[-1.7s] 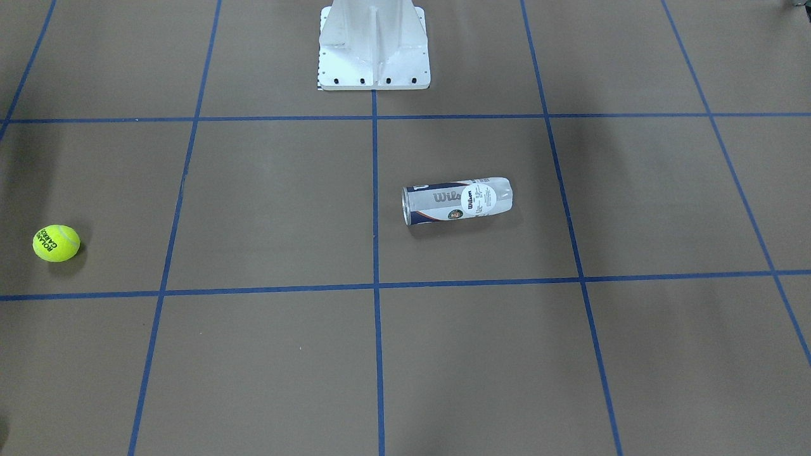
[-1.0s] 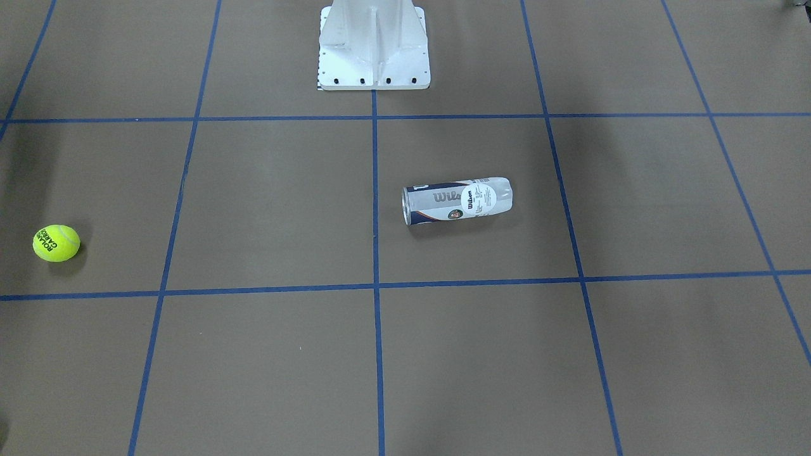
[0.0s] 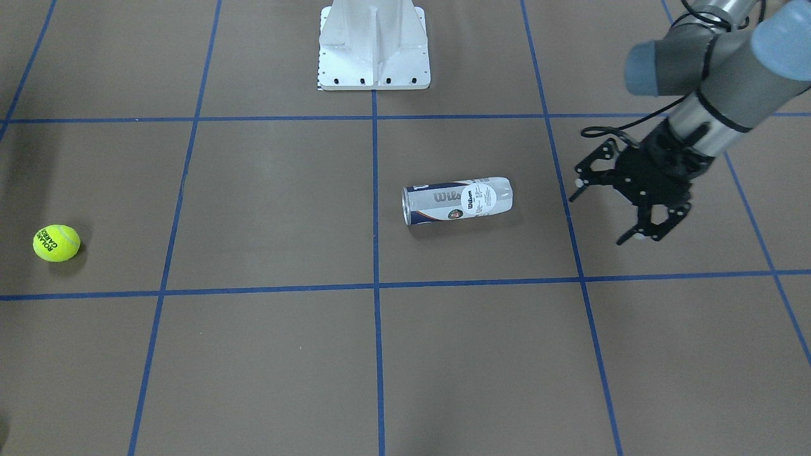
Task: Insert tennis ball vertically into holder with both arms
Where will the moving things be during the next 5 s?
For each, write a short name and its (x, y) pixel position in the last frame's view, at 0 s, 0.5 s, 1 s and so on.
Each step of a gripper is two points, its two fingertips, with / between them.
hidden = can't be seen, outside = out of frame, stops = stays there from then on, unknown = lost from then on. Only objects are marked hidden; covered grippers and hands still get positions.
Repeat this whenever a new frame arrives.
Wilson tennis ball can: (457, 201) (457, 201) (457, 201) (457, 201) (457, 201) (457, 201) (457, 201) (457, 201) (439, 194) (418, 185) (397, 195)
robot's left gripper: (619, 240)/(575, 201) (510, 231)/(484, 187) (447, 213)/(433, 175) (423, 211)/(412, 174) (412, 219)/(403, 183) (410, 221)/(402, 186) (410, 219)/(402, 184) (410, 221)/(403, 188) (407, 219)/(400, 191) (385, 199)/(373, 172) (354, 186)/(327, 158)

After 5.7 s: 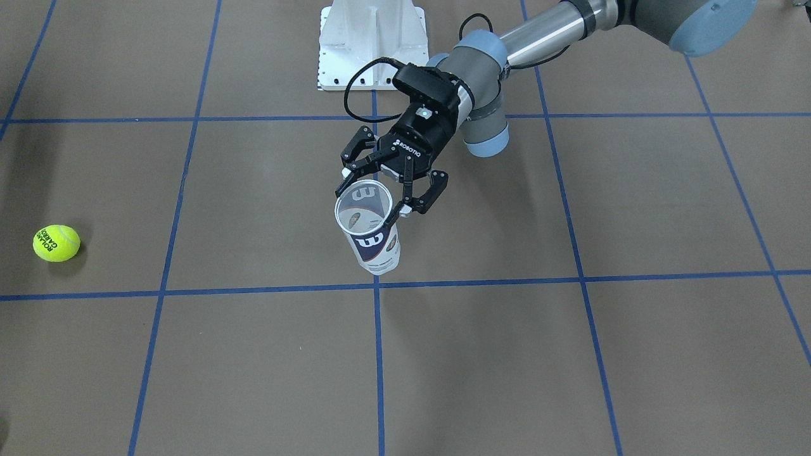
Wilson tennis ball can: (369, 228) (378, 231) (387, 234) (396, 237) (400, 238) stops
robot's left gripper: (383, 222)/(340, 195) (410, 230)/(369, 203) (411, 229)/(372, 204) (411, 230)/(373, 206) (413, 229)/(372, 204) (416, 222)/(367, 193) (433, 206)/(376, 176) (515, 210)/(456, 183) (560, 194)/(505, 167) (573, 204)/(520, 187) (573, 212)/(520, 195)
robot's right gripper: outside outside outside outside outside outside outside outside outside outside (52, 219)/outside

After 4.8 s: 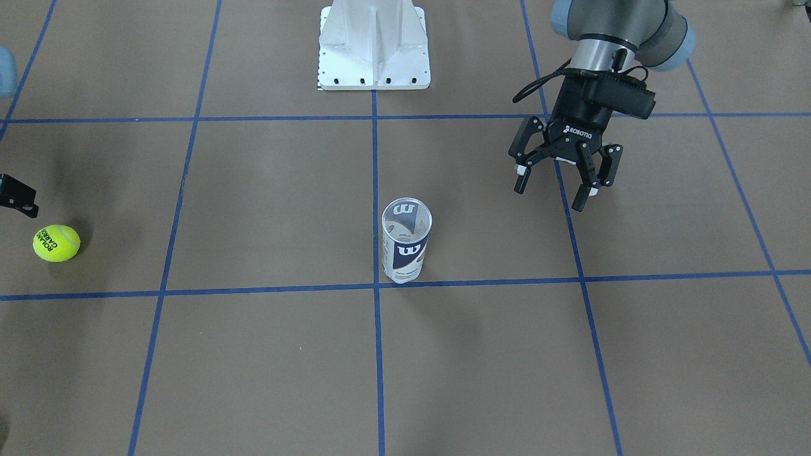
yellow tennis ball: (56, 243) (56, 243) (56, 243) (59, 244) (63, 245) (70, 245) (79, 244) (90, 241) (105, 237) (120, 233) (131, 230)
robot's left gripper: (574, 210)/(520, 193) (574, 216)/(521, 201) (574, 219)/(521, 204) (576, 220)/(523, 205) (574, 226)/(521, 212) (520, 215)/(473, 198) (459, 192)/(417, 174) (435, 206)/(395, 189) (426, 218)/(385, 201) (428, 233)/(385, 217) (426, 242)/(382, 227)
robot's right gripper: (35, 214)/outside (72, 232)/(20, 238) (73, 239)/(22, 246) (82, 239)/(35, 246) (87, 241)/(52, 248) (85, 244)/(50, 253) (94, 242)/(57, 251) (127, 235)/(88, 244) (146, 230)/(107, 239) (154, 228)/(115, 237) (159, 228)/(120, 237)

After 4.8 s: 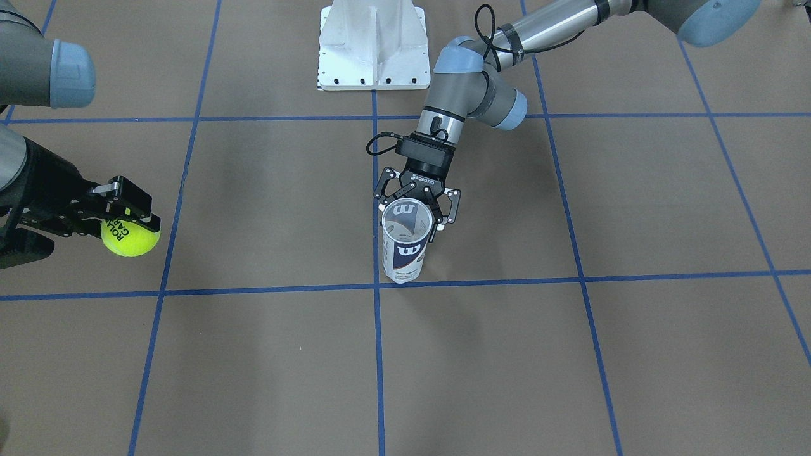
yellow tennis ball: (130, 231) (133, 228) (148, 222) (174, 213) (252, 191) (330, 169) (358, 184) (379, 205) (394, 222) (395, 232) (395, 242)
robot's left gripper: (427, 240)/(383, 224) (427, 251)/(383, 236) (422, 256)/(379, 242) (421, 261)/(378, 248) (417, 264)/(381, 252) (415, 266)/(383, 257) stops
robot's right gripper: (157, 228)/(119, 237) (160, 226)/(121, 235) (165, 221)/(126, 232) (199, 211)/(159, 221) (281, 178)/(241, 190) (360, 162)/(319, 175) (395, 180)/(352, 192) (411, 202)/(368, 214) (417, 215)/(374, 226) (421, 215)/(378, 226) (429, 209)/(370, 224)

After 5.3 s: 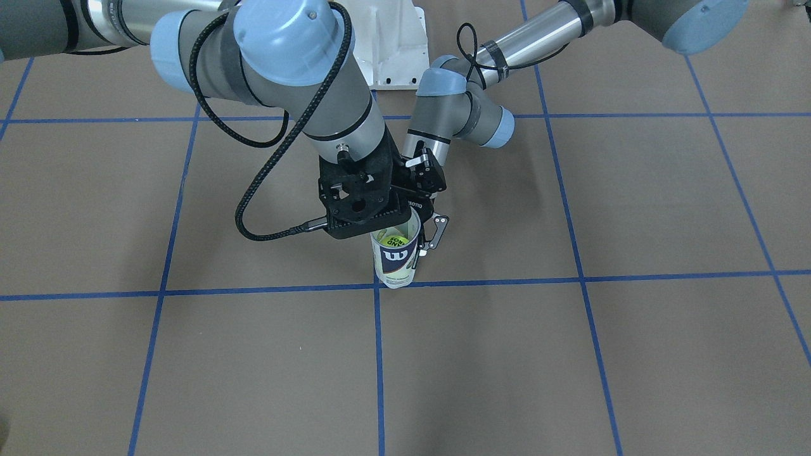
robot's right gripper: (429, 209)/(370, 224) (368, 252)/(304, 267) (141, 343)/(68, 368) (24, 389)/outside outside outside outside outside outside outside outside

